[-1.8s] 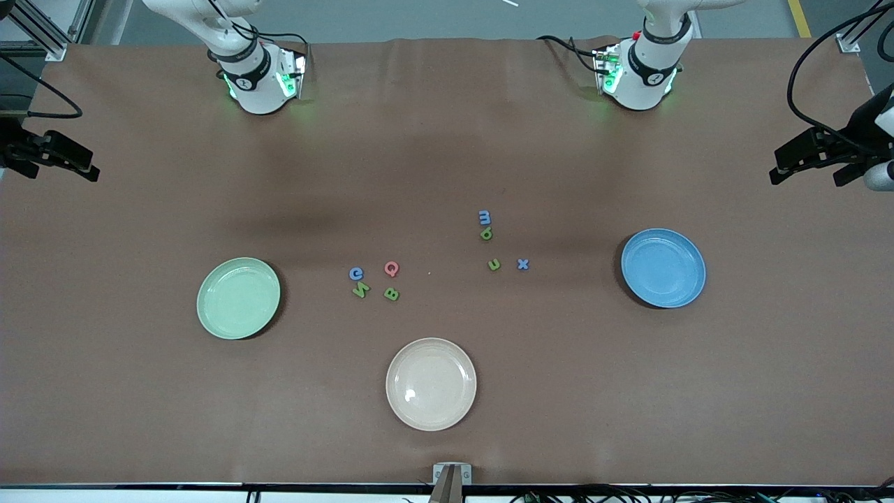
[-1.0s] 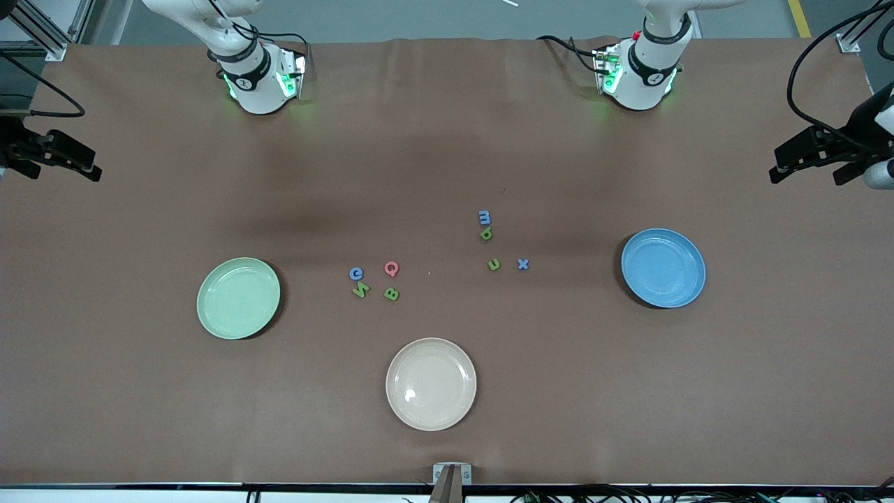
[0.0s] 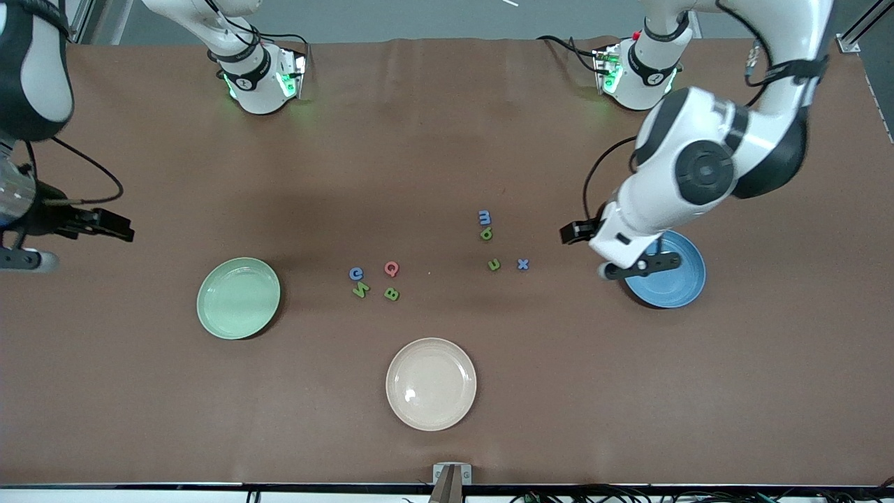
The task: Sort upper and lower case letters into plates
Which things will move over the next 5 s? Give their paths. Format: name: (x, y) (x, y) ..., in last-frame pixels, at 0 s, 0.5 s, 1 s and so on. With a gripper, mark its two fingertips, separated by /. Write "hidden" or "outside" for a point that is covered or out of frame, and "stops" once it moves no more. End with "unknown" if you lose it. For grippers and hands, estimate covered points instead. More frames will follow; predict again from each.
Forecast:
green letter N: (360, 289) (360, 289) (360, 289) (360, 289) hidden hidden (360, 290) (345, 294) (314, 296) (276, 295) (238, 293)
robot's left gripper: (568, 241)/(611, 233) (518, 251)/(556, 246) (509, 258)/(545, 255) (511, 262)/(542, 262) (514, 266)/(539, 266) (517, 267)/(535, 267) (522, 268)/(532, 268) (545, 270)/(555, 269) (623, 262)/(634, 262) (667, 258)/(678, 259) (672, 259)/(683, 261)
robot's right gripper: (81, 235)/(131, 238) (160, 274)/(200, 285) (261, 294)/(296, 311) (296, 296)/(330, 312) (335, 289)/(366, 305) (346, 281)/(375, 295) (349, 279)/(375, 292) (353, 284)/(365, 290) (291, 293)/(304, 297) (217, 293)/(230, 295) (228, 288)/(241, 290)

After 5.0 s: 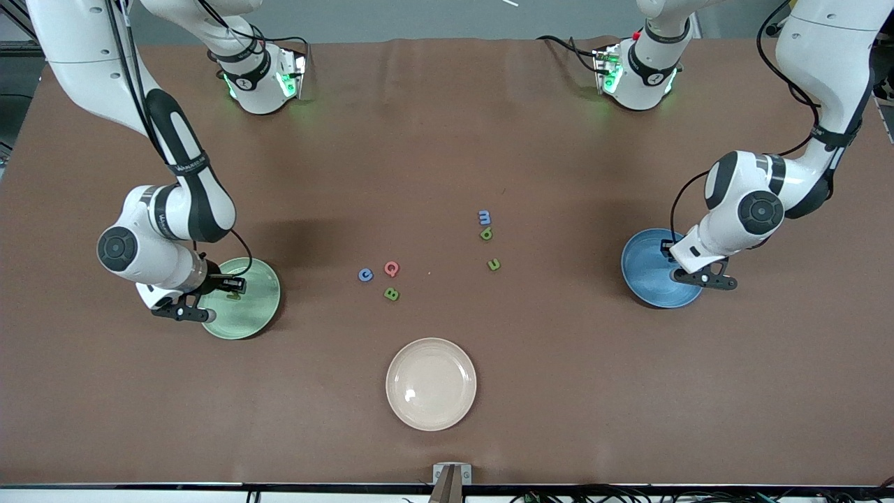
robot's left gripper: (672, 259)/(682, 261) (671, 260)/(682, 262) (651, 263)/(688, 270) (585, 258)/(624, 259) (517, 261)/(552, 248) (491, 274)/(520, 255) (481, 276)/(509, 256) (485, 274)/(504, 260) (487, 272)/(501, 262) stops
robot's right gripper: (229, 288)/(242, 290) (220, 286)/(249, 289) (210, 290)/(245, 294) (180, 282)/(216, 292) (162, 272)/(201, 282) (201, 259)/(238, 274) (287, 262)/(323, 278) (332, 267)/(361, 286) (353, 268)/(373, 281) (357, 270)/(369, 278) (335, 279)/(346, 285)

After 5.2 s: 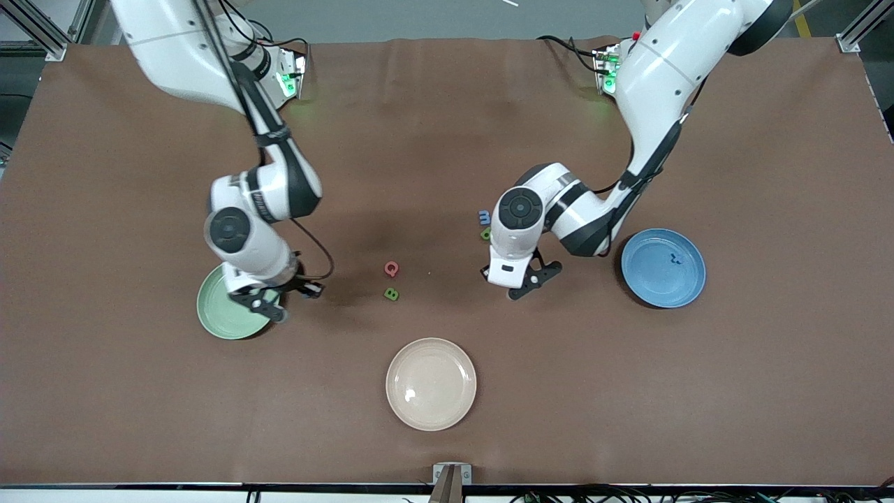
robot's left gripper: (501, 275)/(510, 269) (562, 271)/(572, 267) (629, 269)/(640, 268) (656, 262)/(667, 262) (655, 256)/(665, 257) (653, 255)/(663, 255) (651, 255)/(665, 256) (622, 255)/(660, 256) (553, 242)/(589, 229) (491, 240)/(520, 219) (468, 247)/(494, 226)
robot's right gripper: (304, 288)/(316, 293) (233, 292)/(246, 295) (244, 278)/(256, 281) (232, 278)/(262, 286) (304, 271)/(337, 287) (360, 274)/(392, 289) (376, 282)/(405, 297) (382, 288)/(404, 300) (384, 294)/(395, 301) (308, 311)/(321, 316) (253, 309)/(266, 313)

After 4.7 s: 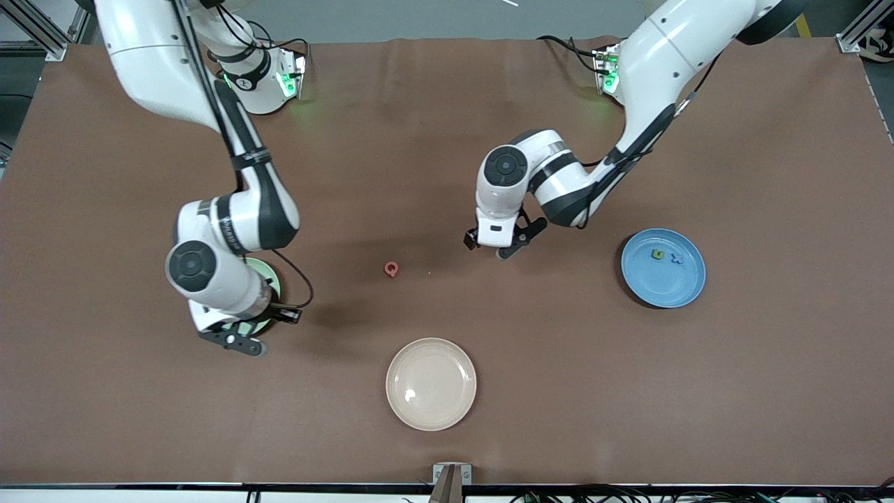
robot's left gripper: (477, 244)/(504, 223) (468, 245)/(494, 224) (470, 241)/(491, 224) (474, 239)/(488, 227) (476, 237)/(489, 228) (478, 237)/(489, 228) (491, 251)/(501, 242) (547, 265)/(559, 256) (614, 269)/(628, 263) (655, 276)/(671, 275) (666, 286)/(681, 286)
robot's right gripper: (277, 315)/(291, 319) (253, 305)/(266, 309) (251, 297)/(264, 301) (247, 293)/(264, 298) (253, 282)/(288, 294) (344, 264)/(374, 283) (370, 262)/(400, 277) (385, 255)/(417, 264) (375, 265)/(406, 270) (377, 270)/(399, 273) (369, 279)/(382, 282)

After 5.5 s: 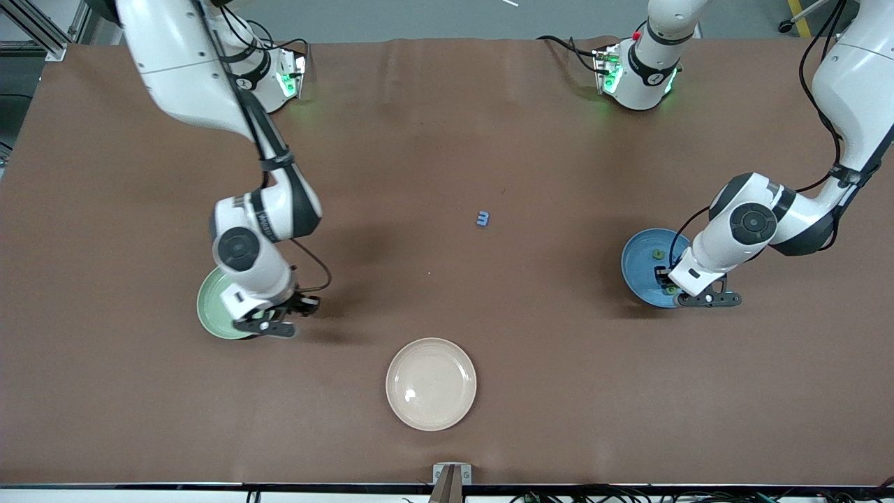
robot's left gripper: (665, 285)/(679, 285) (651, 285)/(681, 286) (611, 264)/(650, 263) (523, 231)/(562, 236) (471, 213)/(506, 221) (463, 218)/(497, 225) (470, 219)/(494, 224) (473, 220)/(489, 223) (475, 220)/(484, 222) (486, 222)/(496, 223) (524, 248)/(534, 251)
robot's right gripper: (293, 311)/(307, 312) (235, 310)/(249, 311) (235, 310)/(249, 312) (236, 312)/(251, 313) (216, 308)/(253, 312) (181, 281)/(223, 285) (113, 242)/(162, 247) (88, 242)/(139, 248) (82, 236)/(133, 243) (84, 234)/(135, 240) (68, 204)/(120, 209)

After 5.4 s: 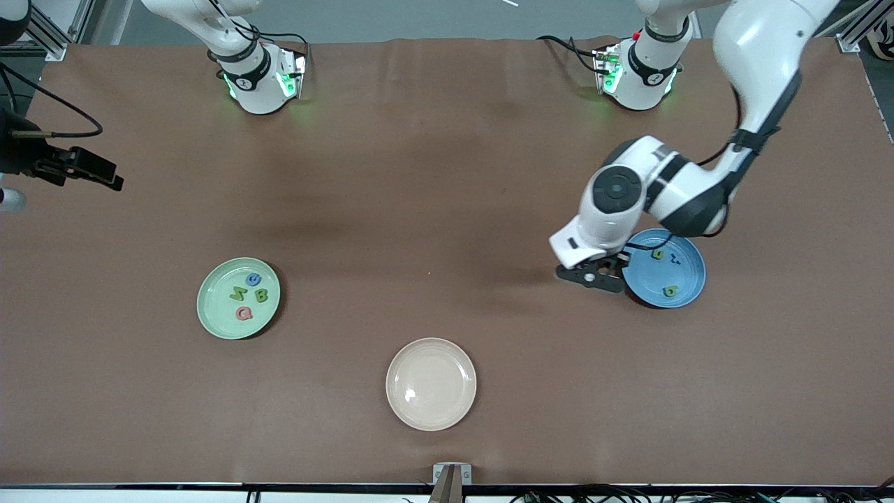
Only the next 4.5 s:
robot's left gripper: (586, 265)/(597, 268) (631, 266)/(643, 269) (639, 265)/(650, 268) (638, 262)/(649, 265) (638, 262)/(648, 266) (636, 265)/(658, 272) (662, 271)/(705, 278) (700, 267)/(750, 267) (730, 263)/(782, 262) (739, 254)/(790, 256)

